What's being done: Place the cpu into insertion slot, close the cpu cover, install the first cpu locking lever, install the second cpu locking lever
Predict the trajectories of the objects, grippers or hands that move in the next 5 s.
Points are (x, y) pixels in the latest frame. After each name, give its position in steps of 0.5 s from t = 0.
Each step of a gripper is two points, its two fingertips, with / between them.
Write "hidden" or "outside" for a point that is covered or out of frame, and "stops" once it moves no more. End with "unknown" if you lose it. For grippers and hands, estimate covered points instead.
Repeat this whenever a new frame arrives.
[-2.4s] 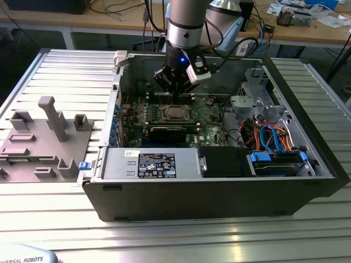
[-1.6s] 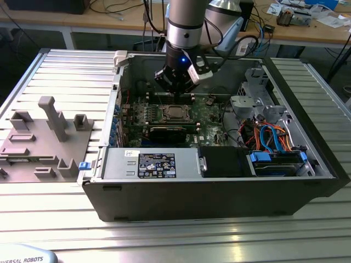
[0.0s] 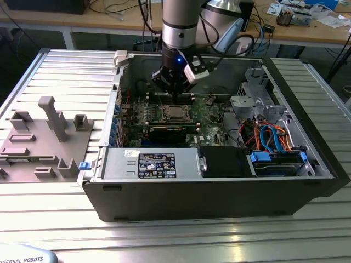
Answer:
gripper: (174, 103)/(174, 103) (172, 103)/(172, 103) (171, 103)/(170, 103) (169, 103)/(168, 103) (167, 103)/(167, 103) (165, 103)/(165, 103) (164, 103)/(164, 103) (163, 103)/(163, 103) (161, 102)/(161, 102) stops

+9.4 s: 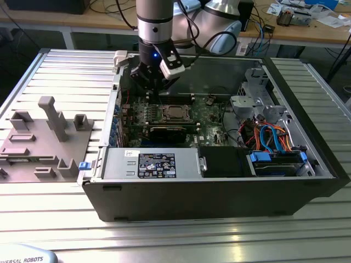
gripper: (155, 100)/(155, 100) (154, 100)/(154, 100) (153, 99)/(153, 99) (153, 99)/(153, 99) (152, 98)/(152, 98) (152, 98)/(151, 98) (151, 97)/(151, 97) stops

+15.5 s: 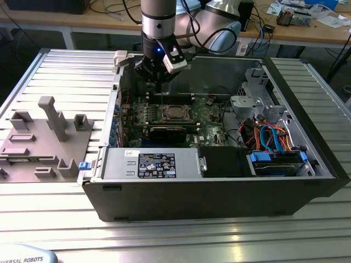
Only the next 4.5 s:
metal cpu locking lever: (162, 98) (162, 98) (163, 98) (163, 98) (167, 99) (173, 101) stops

